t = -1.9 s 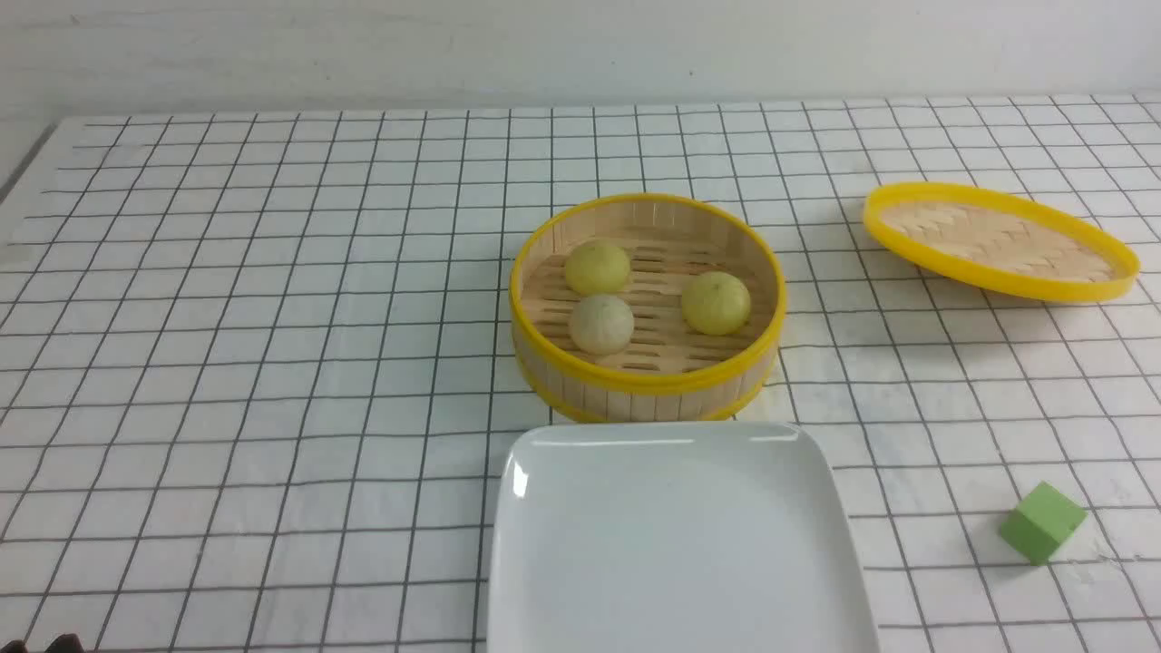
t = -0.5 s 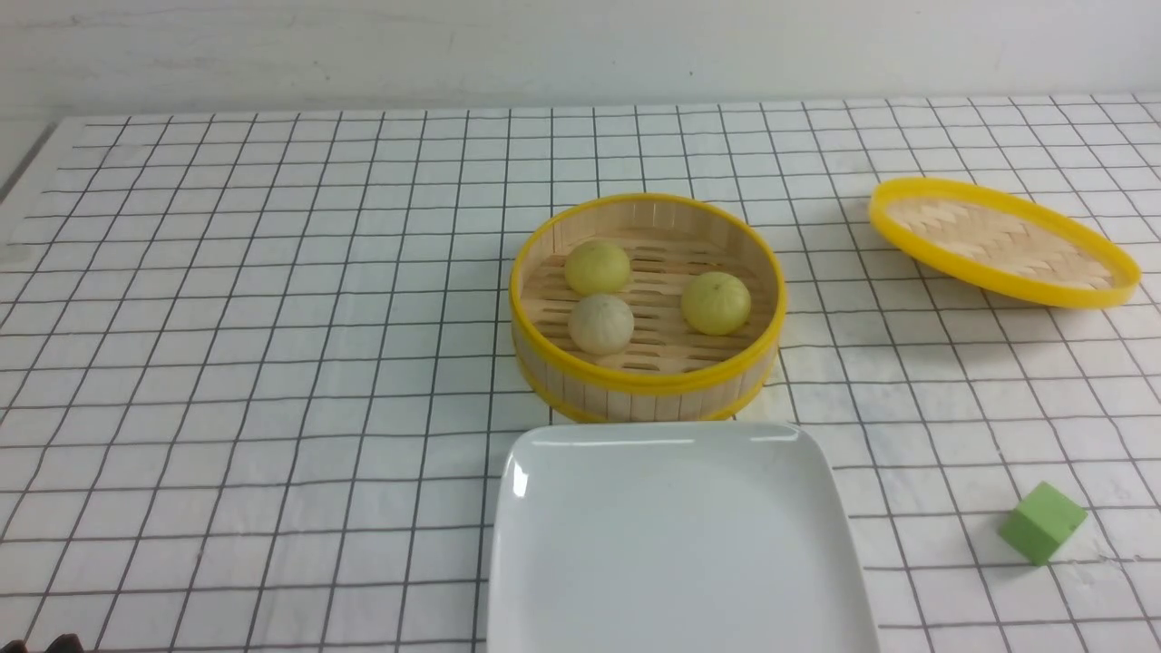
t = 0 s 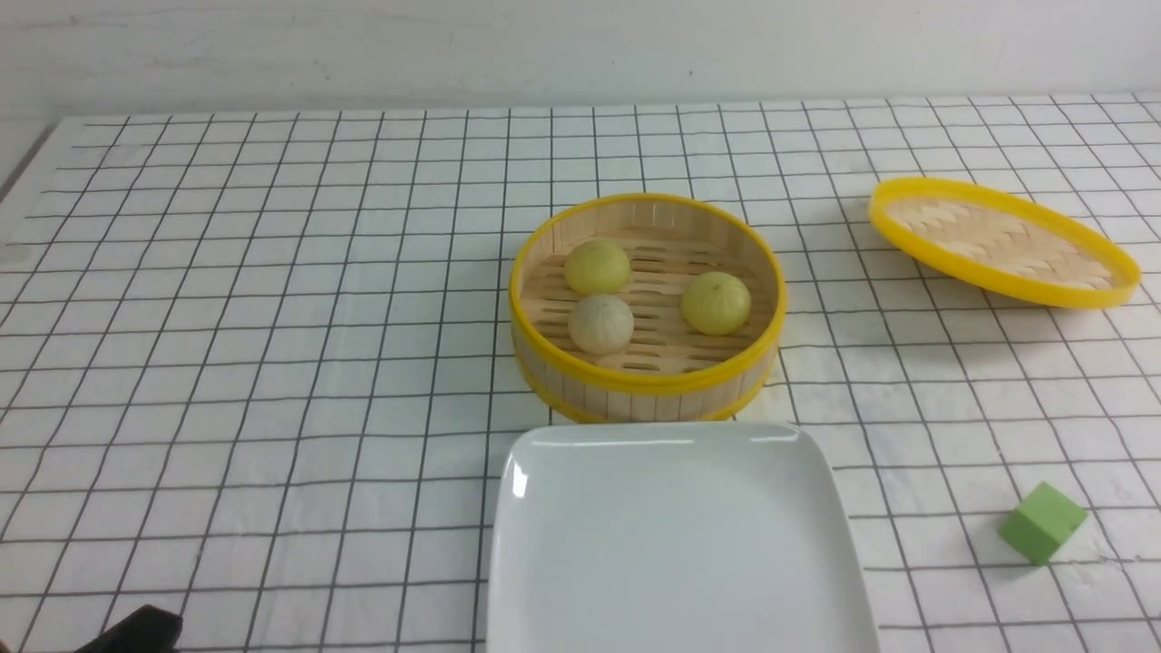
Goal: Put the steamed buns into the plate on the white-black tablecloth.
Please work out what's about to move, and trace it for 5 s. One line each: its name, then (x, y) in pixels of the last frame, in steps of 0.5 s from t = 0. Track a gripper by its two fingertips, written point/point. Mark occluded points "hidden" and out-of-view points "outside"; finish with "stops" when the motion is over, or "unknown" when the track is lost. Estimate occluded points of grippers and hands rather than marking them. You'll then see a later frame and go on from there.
yellow steamed bun: (717, 303) (717, 303) (717, 303) (717, 303) (739, 280) (762, 416) (770, 513) stops
white steamed bun: (600, 323) (600, 323) (600, 323) (600, 323) (600, 323) (600, 323) (600, 323) (600, 323) (600, 323) (595, 359) (586, 418)
robot's left gripper: outside/(156, 626) (99, 577)/(99, 577) (81, 635)/(84, 634) (83, 639)/(136, 619) (78, 637)/(151, 608) (77, 639)/(150, 610) (83, 622)/(154, 593) (245, 510)/(245, 510) (543, 306)/(578, 304) (575, 313)/(623, 318) (541, 189)/(545, 189)
robot's right gripper: outside outside (929, 465)/(946, 466) (717, 277)/(762, 265) (716, 287)/(728, 282) (765, 411)/(769, 409) (734, 466)/(794, 449) outside outside outside outside

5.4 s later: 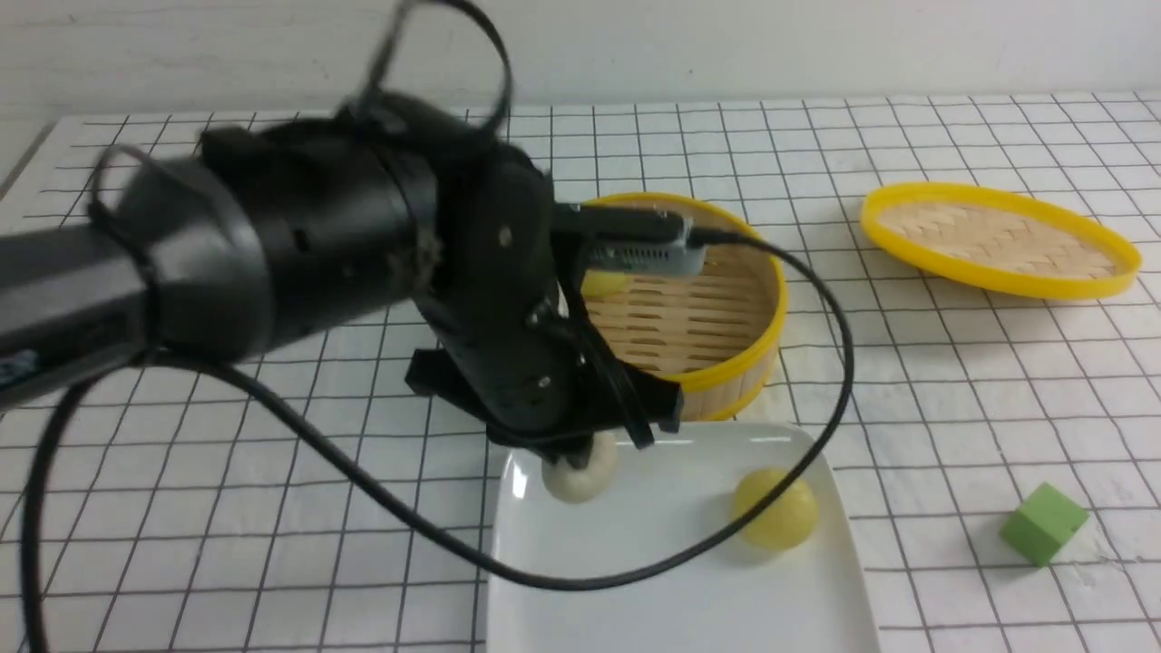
white steamed bun: (579, 466) (575, 510) (575, 510) (575, 510) (575, 510) (575, 510) hidden hidden hidden (575, 510) (575, 510)
yellow steamed bun: (597, 268) hidden (597, 268) (597, 268) (544, 393) (529, 539) (577, 629) stops
robot's left gripper: (565, 443)/(579, 446) (567, 390)/(639, 389) (600, 226)/(621, 225) (568, 254)/(610, 251) (593, 19)/(597, 19) (532, 542)/(541, 544) (559, 597)/(630, 611) (556, 569)/(620, 587) (577, 571)/(580, 572) (528, 533)/(529, 533) (298, 565)/(299, 565)

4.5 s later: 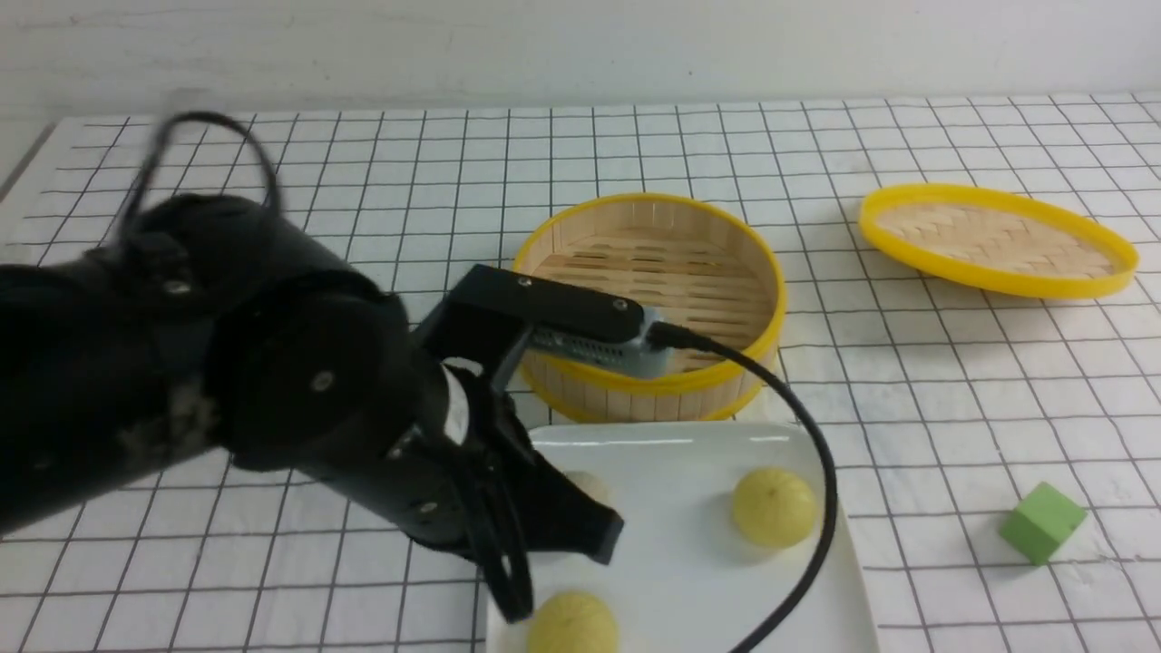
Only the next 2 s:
robot's left gripper: (528, 533)/(529, 533) (298, 565)/(299, 565) (254, 541)/(257, 542) (96, 605)/(100, 606) outside

